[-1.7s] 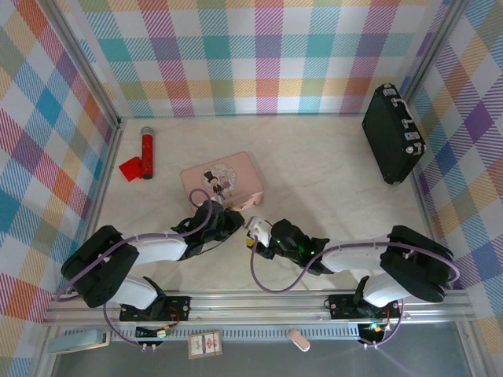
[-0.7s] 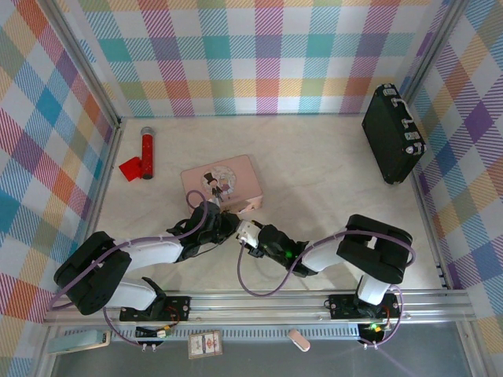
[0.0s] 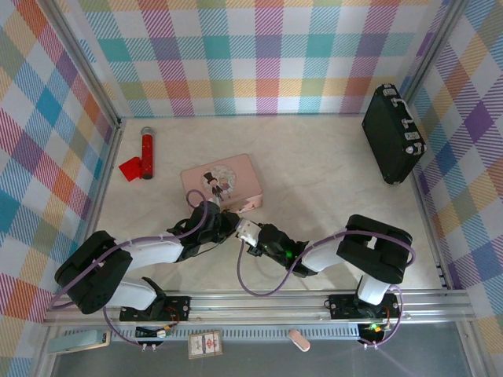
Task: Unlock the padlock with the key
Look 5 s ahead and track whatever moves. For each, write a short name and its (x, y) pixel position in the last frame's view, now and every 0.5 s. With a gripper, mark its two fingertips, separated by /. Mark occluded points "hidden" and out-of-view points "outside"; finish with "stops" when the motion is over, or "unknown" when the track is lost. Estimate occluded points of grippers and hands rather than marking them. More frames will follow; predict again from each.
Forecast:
robot's left gripper: (239, 222)/(241, 220) (240, 221)/(241, 220) (240, 220)/(241, 219) (240, 219)/(242, 218) (241, 217)/(243, 216) (243, 216)/(245, 214) (235, 217)/(243, 208) (229, 221)/(239, 211) (210, 215)/(222, 206) (175, 196)/(194, 190) (187, 201)/(202, 197)
robot's right gripper: (243, 231)/(245, 226) (243, 229)/(244, 227) (244, 228)/(245, 227) (244, 226)/(245, 226) (246, 224)/(246, 224) (247, 223)/(248, 223) (249, 224)/(249, 224) (251, 225)/(253, 225) (254, 222)/(262, 221) (248, 197)/(258, 196) (241, 211)/(248, 210)

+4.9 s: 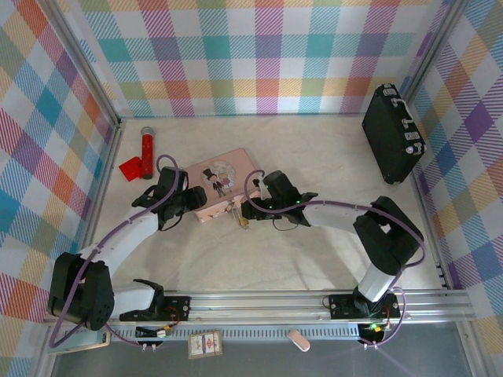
brass padlock: (240, 218) (240, 217) (240, 217) (240, 217) (238, 217) (234, 215) (231, 211) (234, 208) (236, 205) (238, 203) (241, 202)
small silver key: (246, 227) (246, 227) (245, 227) (244, 227) (238, 228) (230, 226) (224, 221) (225, 218) (226, 213) (228, 210) (231, 209)
robot's left gripper: (186, 201)/(201, 196) (192, 201)/(205, 196) (192, 201)/(205, 196) (193, 201)/(205, 197) (193, 201)/(206, 197) (193, 200)/(207, 196) (195, 200)/(209, 196) (200, 200)/(214, 197) stops
robot's right gripper: (243, 211)/(251, 210) (238, 210)/(244, 210) (237, 210)/(242, 209) (236, 209)/(239, 208) (236, 210)/(236, 210) (234, 206)/(234, 206) (235, 204)/(235, 204) (240, 202)/(240, 202) (242, 199)/(242, 200) (245, 198)/(245, 198) (250, 197)/(250, 198)

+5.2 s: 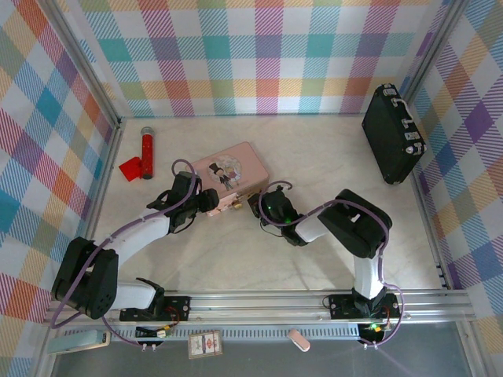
brass padlock: (242, 202) (242, 200) (248, 199) (273, 200) (288, 196) stops
small silver key: (233, 209) (232, 207) (237, 204) (262, 203) (275, 194) stops
robot's left gripper: (200, 200)/(214, 197) (200, 200)/(214, 197) (200, 200)/(214, 197) (201, 200)/(215, 196) (198, 202)/(214, 198) (189, 199)/(207, 196) (142, 200)/(172, 189) (126, 203)/(154, 190) (145, 200)/(174, 194) (157, 193)/(184, 190) (157, 187)/(183, 183)
robot's right gripper: (250, 198)/(250, 198) (251, 197)/(251, 197) (255, 195)/(255, 196) (279, 196)/(279, 196) (297, 201)/(297, 201) (300, 212)/(307, 212) (309, 189)/(335, 185) (318, 193)/(349, 189) (321, 194)/(351, 191) (322, 194)/(352, 191) (329, 183)/(358, 182)

